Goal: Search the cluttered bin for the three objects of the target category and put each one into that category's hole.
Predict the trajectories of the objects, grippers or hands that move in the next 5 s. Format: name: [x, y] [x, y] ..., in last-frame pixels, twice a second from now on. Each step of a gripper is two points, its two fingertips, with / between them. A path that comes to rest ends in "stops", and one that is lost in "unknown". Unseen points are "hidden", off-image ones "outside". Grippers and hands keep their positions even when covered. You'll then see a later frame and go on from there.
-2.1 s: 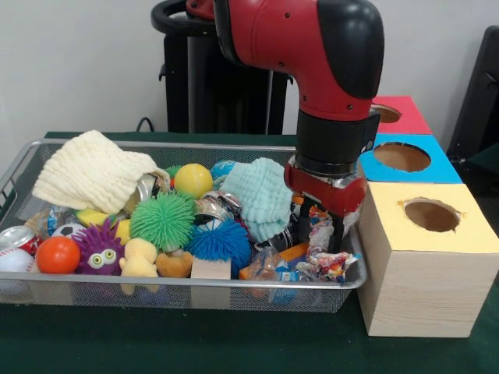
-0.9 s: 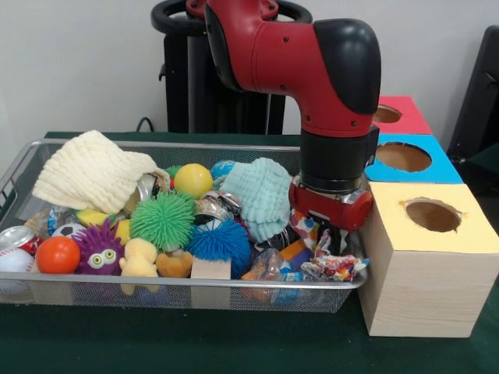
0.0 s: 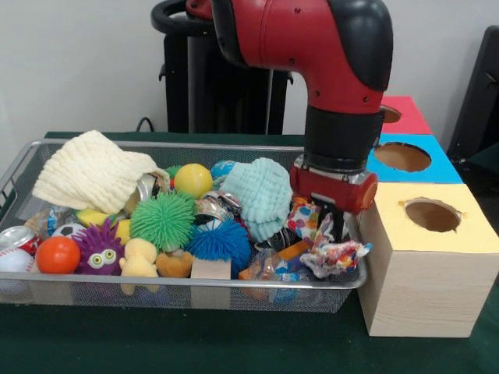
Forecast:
crumpled polka-dot paper: [327, 241] [343, 182] [343, 155] [399, 149] [437, 160] [421, 176] [419, 185] [421, 189] [426, 190] [435, 190] [446, 189]
gripper: [319, 250]/[319, 250] [334, 197]/[334, 197] [328, 175]/[328, 175] [385, 164]/[385, 164] [430, 175]/[430, 175] [411, 187]/[411, 187] [400, 200]/[400, 200] [402, 202]/[402, 202] [407, 202]/[407, 202] [421, 201]/[421, 201] [430, 201]/[430, 201]

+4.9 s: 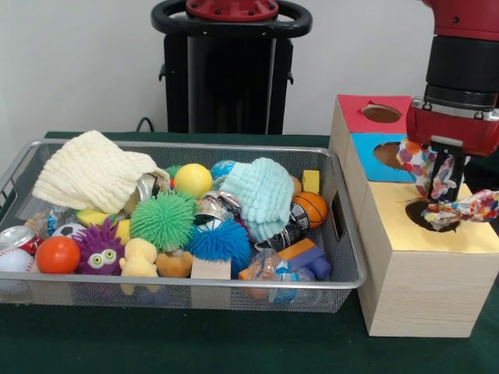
gripper: [432, 200]/[432, 200] [430, 202]/[430, 202] [446, 211]/[420, 204] [454, 215]/[420, 206] [446, 213]/[413, 203] [441, 205]/[408, 195] [442, 203]/[409, 193] [450, 192]/[416, 182] [470, 160]/[435, 152] [470, 150]/[444, 144] [443, 147]/[443, 147]

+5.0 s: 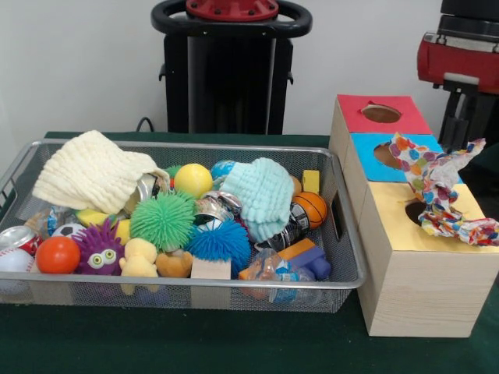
crumpled polka-dot paper: [444, 192] [444, 192] [444, 192] [442, 192] [442, 193] [443, 193] [443, 197] [442, 200] [442, 200] [427, 192] [419, 185]
gripper: [442, 146]/[442, 146] [437, 152]/[437, 152] [424, 172]/[424, 172] [420, 177]/[420, 177] [421, 177]/[421, 177] [433, 189]/[433, 189] [430, 208]/[430, 208] [427, 229]/[427, 229] [427, 230]/[427, 230] [407, 210]/[407, 210] [385, 174]/[385, 174]

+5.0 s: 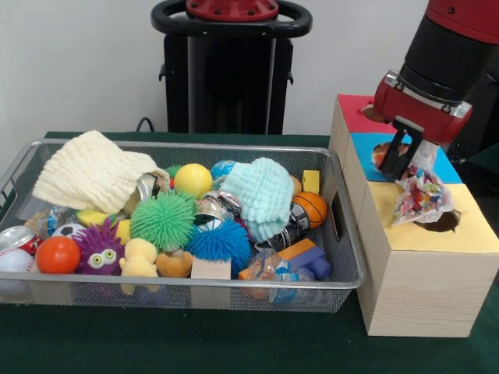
crumpled polka-dot paper: [418, 185] [423, 187] [430, 189] [439, 196] [448, 202] [454, 207] [452, 210] [444, 206] stops
gripper: [381, 172]/[381, 172] [370, 169]/[370, 169] [385, 162]/[385, 162] [401, 160]/[401, 160] [417, 177]/[417, 177] [422, 187]/[422, 187] [424, 205]/[424, 205] [422, 233]/[422, 233] [426, 229]/[426, 229] [427, 228]/[427, 228] [431, 206]/[431, 206]

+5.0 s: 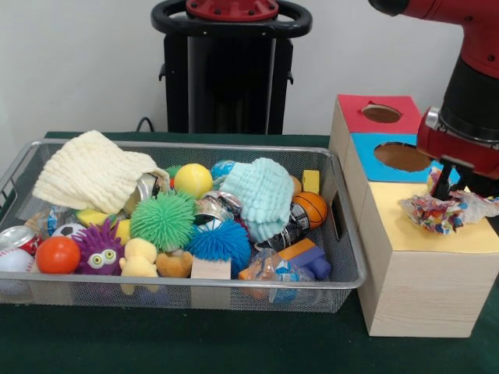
gripper: [431, 206]/[431, 206] [456, 161]/[456, 161] [477, 149]/[477, 149] outside outside outside [486, 185]/[486, 185] [461, 221]/[461, 221] [425, 251]/[425, 251] [425, 263]/[425, 263] [423, 265]/[423, 265]

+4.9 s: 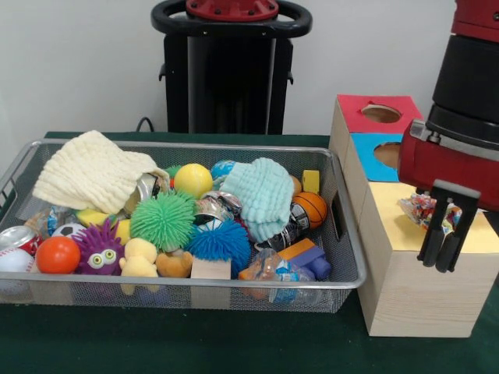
gripper: [424, 265]/[424, 265] [411, 260]/[411, 260] [392, 240]/[392, 240] [397, 230]/[397, 230] [419, 226]/[419, 226] [433, 224]/[433, 224] [430, 224]/[430, 224] [438, 223]/[438, 223] [438, 230]/[438, 230] stops

